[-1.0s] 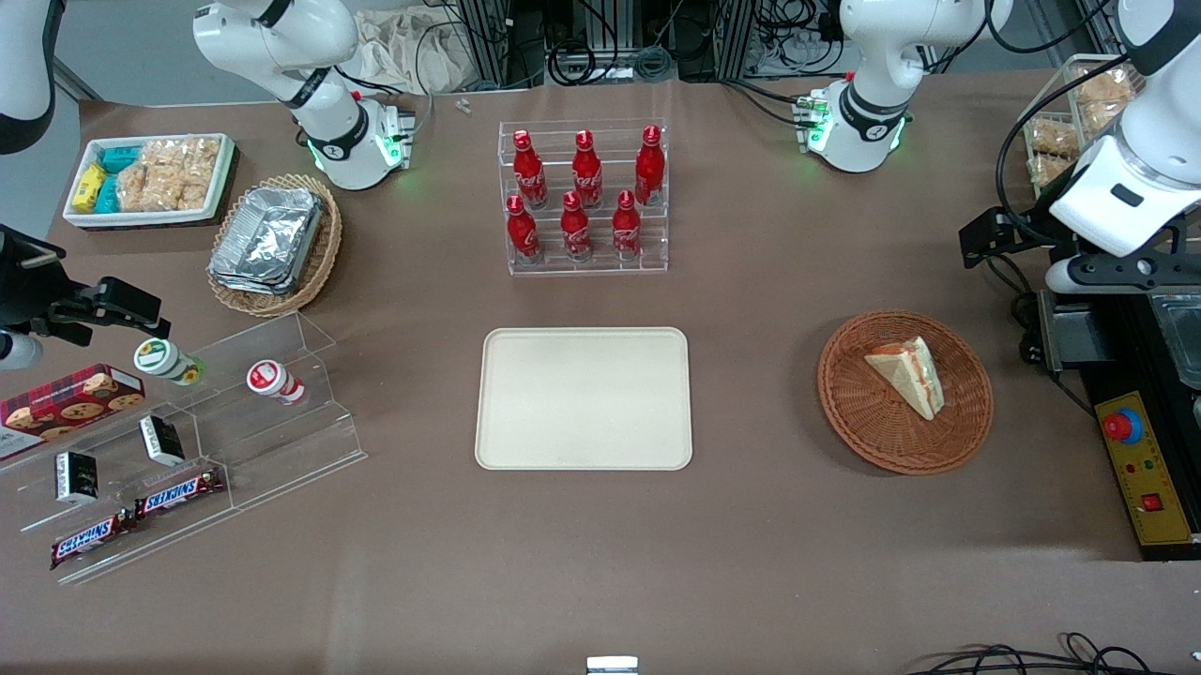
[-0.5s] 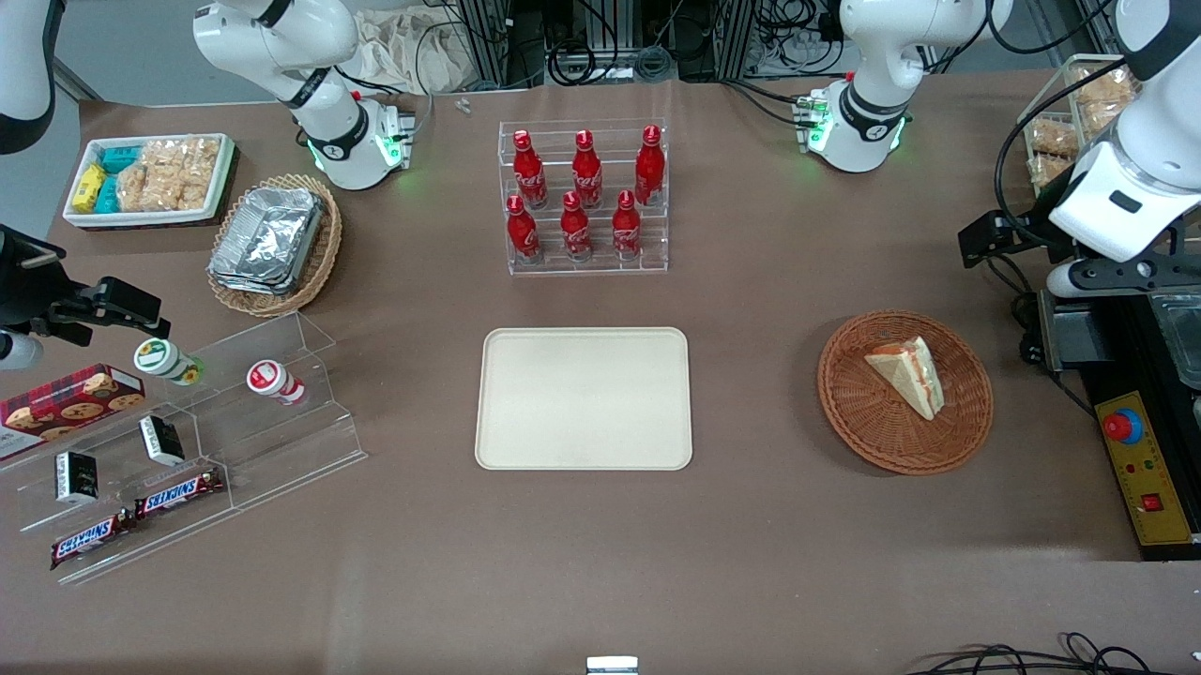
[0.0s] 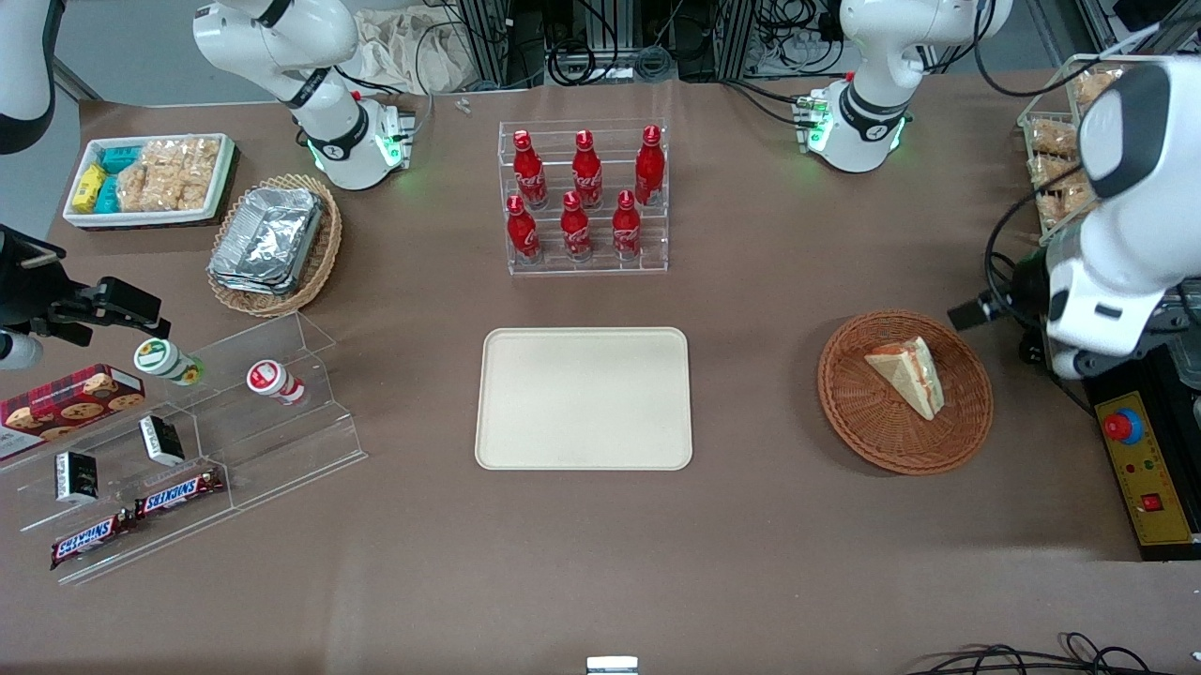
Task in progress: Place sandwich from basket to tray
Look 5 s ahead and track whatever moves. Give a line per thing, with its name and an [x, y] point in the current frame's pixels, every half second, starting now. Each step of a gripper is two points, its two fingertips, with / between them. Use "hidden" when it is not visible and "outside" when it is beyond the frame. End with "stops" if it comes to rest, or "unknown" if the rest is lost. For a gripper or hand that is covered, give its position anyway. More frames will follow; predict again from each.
wrapped triangular sandwich: [908, 373] [908, 373] [908, 373] [908, 373] [932, 368] [854, 351] [718, 354] [678, 372] [666, 381] stops
gripper: [959, 333]/[1017, 304] [951, 378]/[990, 343] [907, 386]/[942, 353] [896, 385]/[918, 366] [924, 367]/[935, 358] [852, 344]/[864, 340] [708, 335]/[720, 334] [670, 358]/[681, 357] [656, 375]/[675, 376] [651, 393]/[704, 392] [716, 385]/[779, 376]

